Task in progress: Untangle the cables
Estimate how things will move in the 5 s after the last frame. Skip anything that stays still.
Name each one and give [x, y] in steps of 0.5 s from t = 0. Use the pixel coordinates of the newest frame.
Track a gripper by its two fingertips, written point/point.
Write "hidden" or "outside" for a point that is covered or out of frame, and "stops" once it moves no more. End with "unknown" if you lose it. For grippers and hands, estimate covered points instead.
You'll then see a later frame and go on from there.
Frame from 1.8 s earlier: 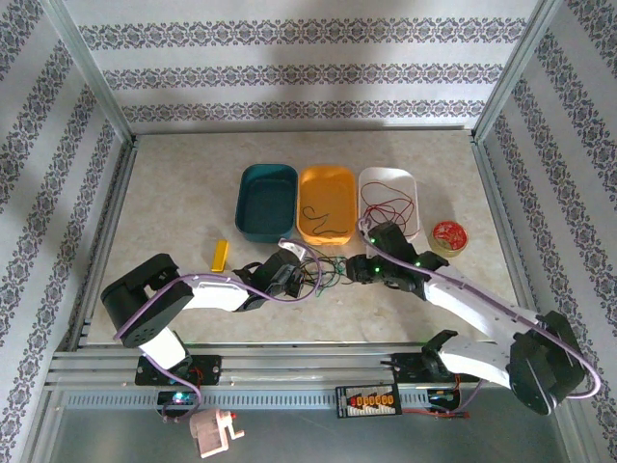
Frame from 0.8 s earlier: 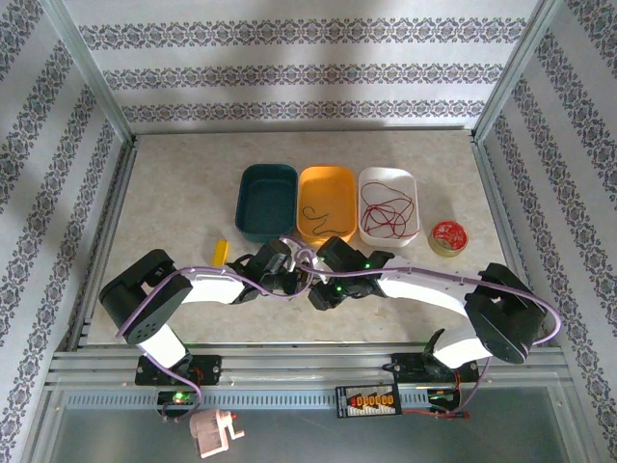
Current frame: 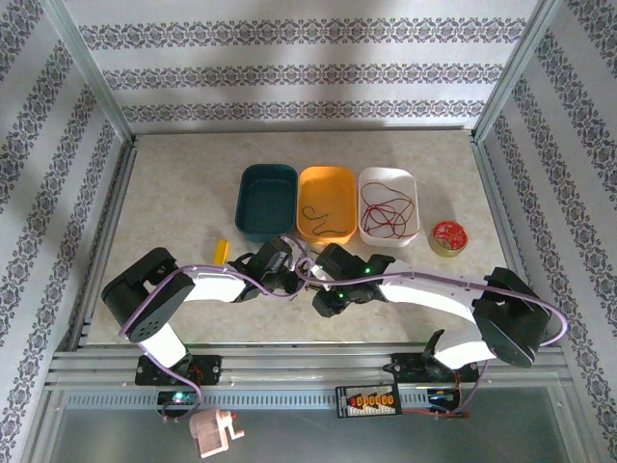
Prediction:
robot's right gripper: [319, 307]/[328, 299] [313, 303]/[322, 295] [317, 288]/[318, 287] [347, 268]/[347, 268] [405, 234]/[405, 234] [339, 298]/[353, 295] [342, 303]/[352, 299] [372, 251]/[377, 250] [374, 235]/[387, 234] [346, 299]/[362, 294] [350, 301]/[350, 301]

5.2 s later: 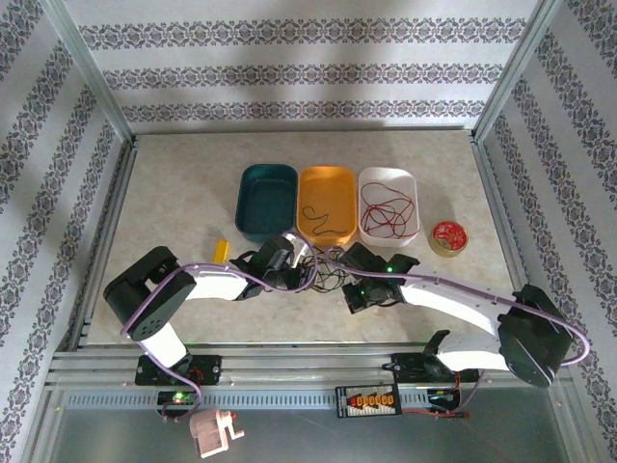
long green cable: [341, 272] [341, 258] [356, 252] [371, 245] [390, 244] [398, 239] [403, 230] [410, 220] [393, 222] [397, 224] [416, 219]
tangled black cables: [324, 269] [324, 266] [329, 266] [334, 265] [343, 264] [350, 260] [349, 258] [344, 256] [340, 259] [335, 266] [335, 266]
short black cable: [313, 263] [315, 260] [316, 260] [317, 259] [317, 259] [317, 258] [318, 258] [323, 257] [329, 258] stops
small knotted green cable: hidden [336, 257] [343, 256] stops
robot's left gripper: [303, 270]/[313, 275] [305, 266]/[320, 273] [307, 264]/[323, 272] [306, 266]/[312, 269] [307, 267]/[308, 268] [306, 268]/[307, 268] [298, 262]/[311, 269] [306, 252]/[321, 262] [333, 244]/[346, 257] [350, 246]/[350, 246] [349, 247]/[351, 249]
robot's right gripper: [354, 299]/[354, 299] [352, 262]/[352, 262] [386, 237]/[386, 237] [412, 225]/[412, 225] [457, 228]/[457, 228] [462, 226]/[462, 226] [422, 224]/[422, 224] [437, 217]/[437, 217] [396, 221]/[396, 221] [403, 221]/[403, 221] [444, 210]/[444, 210]

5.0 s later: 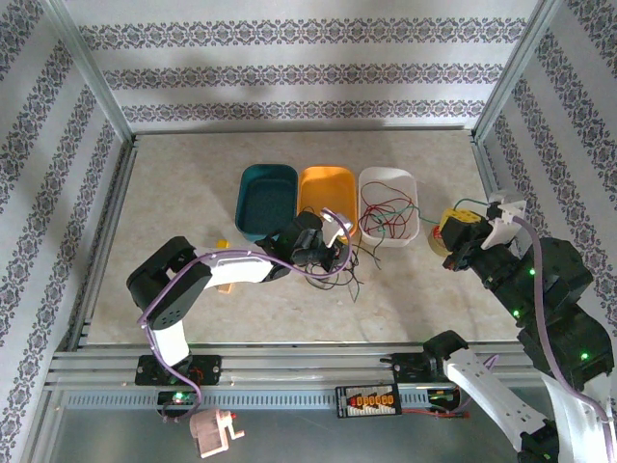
long green cable: [416, 219] [407, 224] [399, 231] [400, 230] [448, 205] [560, 154] [388, 160] [339, 188] [324, 199] [319, 197] [319, 196]
tangled black cables: [335, 266] [333, 267] [332, 267] [332, 267] [330, 267] [325, 267] stops
short black cable: [329, 259] [328, 259] [325, 259] [323, 258] [319, 258] [310, 258] [304, 254] stops
small knotted green cable: [346, 254] [346, 254] [346, 256] [346, 255] [342, 255] [333, 256] stops
robot's left gripper: [349, 248]/[351, 249] [350, 229]/[363, 243] [346, 212]/[361, 226] [350, 215]/[351, 215] [323, 232]/[324, 232] [292, 244]/[292, 244] [282, 244]/[282, 244] stops
robot's right gripper: [444, 210]/[444, 210] [423, 219]/[423, 219] [411, 231]/[411, 231] [407, 232]/[407, 232] [461, 204]/[461, 204] [532, 189]/[532, 189] [400, 170]/[400, 170] [356, 186]/[356, 186] [341, 199]/[341, 199] [328, 216]/[328, 216] [324, 218]/[330, 218]

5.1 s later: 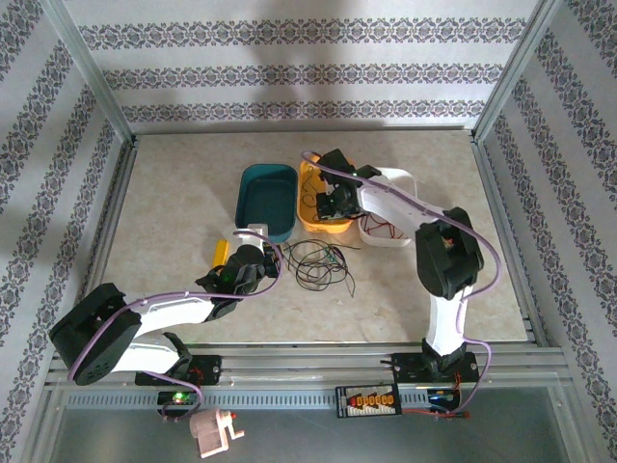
tangled black cables: [323, 266] [322, 266] [321, 266] [342, 268] [357, 270] [358, 271] [356, 271] [356, 271] [352, 272] [345, 274] [334, 280]
short black cable: [303, 253] [303, 253] [303, 253] [296, 252] [293, 245] [273, 193] [275, 188] [274, 199] [270, 204] stops
small knotted green cable: [331, 255] [331, 255] [332, 255] [359, 263] [378, 269] [379, 270] [377, 270] [377, 270] [374, 272] [366, 274] [351, 275]
robot's left gripper: [278, 246]/[278, 246] [279, 245]/[279, 245] [279, 247]/[279, 247] [266, 246]/[267, 246] [265, 247]/[265, 247] [238, 164]/[238, 164] [252, 174]/[252, 174] [258, 189]/[258, 189] [246, 187]/[264, 186] [280, 197]/[300, 202] [327, 265]/[340, 278]
robot's right gripper: [324, 214]/[333, 213] [338, 207]/[350, 206] [336, 256]/[346, 253] [367, 262]/[367, 262] [387, 274]/[387, 274] [384, 273]/[384, 273] [381, 272]/[381, 272] [381, 273]/[381, 273] [378, 273]/[378, 273] [369, 279]/[369, 279] [357, 279]/[357, 279]

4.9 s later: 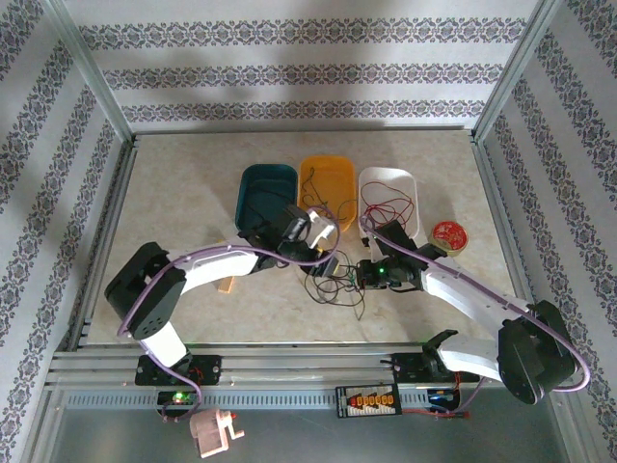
small knotted green cable: [352, 277] [350, 272] [363, 277] [367, 280] [366, 280] [365, 278] [355, 263] [342, 252] [344, 252] [352, 257] [358, 263]
robot's left gripper: [321, 252]/[336, 264] [336, 272]/[336, 272] [316, 271]/[316, 271] [312, 263]/[314, 265] [363, 272]/[367, 278] [362, 281]/[362, 282] [345, 268]/[345, 268] [332, 249]/[333, 249] [333, 253]/[333, 253] [330, 253]/[330, 253] [303, 250]/[303, 250]
robot's right gripper: [359, 280]/[359, 280] [358, 273]/[358, 273] [382, 271]/[382, 271] [384, 281]/[384, 281] [383, 280]/[383, 280] [383, 277]/[383, 277] [390, 275]/[390, 275] [384, 274]/[387, 276] [346, 262]/[360, 263] [351, 252]/[351, 252] [377, 261]/[377, 261]

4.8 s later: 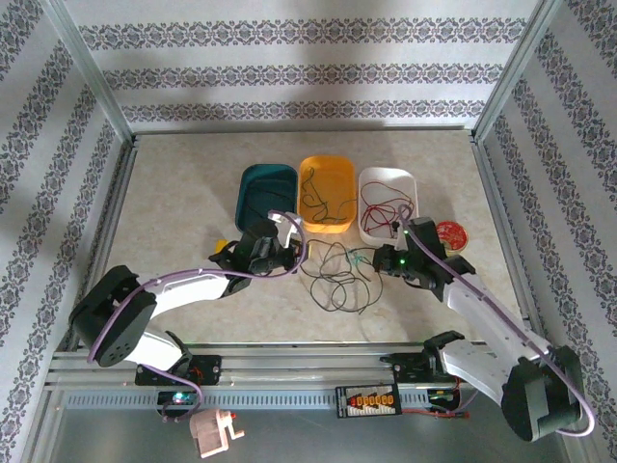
tangled black cables: [340, 278] [346, 284] [349, 287] [349, 287] [349, 286] [349, 286] [349, 288] [356, 278] [357, 269] [375, 265] [380, 264]
small knotted green cable: [358, 259] [358, 269] [359, 274] [359, 274] [359, 274] [360, 275] [353, 266] [353, 255] [359, 247] [378, 248] [380, 246]
robot's left gripper: [309, 246]/[309, 246] [295, 253]/[309, 260] [346, 248]/[356, 261] [358, 278]/[363, 286] [356, 274]/[356, 274] [334, 249]/[334, 249] [335, 259]/[346, 269] [340, 278]/[341, 279] [324, 268]/[324, 268] [310, 272]/[311, 273] [347, 262]/[357, 272]
robot's right gripper: [375, 258]/[375, 258] [374, 266]/[374, 266] [370, 269]/[370, 269] [370, 268]/[370, 268] [372, 265]/[372, 265] [374, 267]/[374, 267] [363, 263]/[363, 263] [358, 244]/[358, 244] [371, 232]/[371, 232] [395, 233]/[395, 233] [390, 235]/[390, 235]

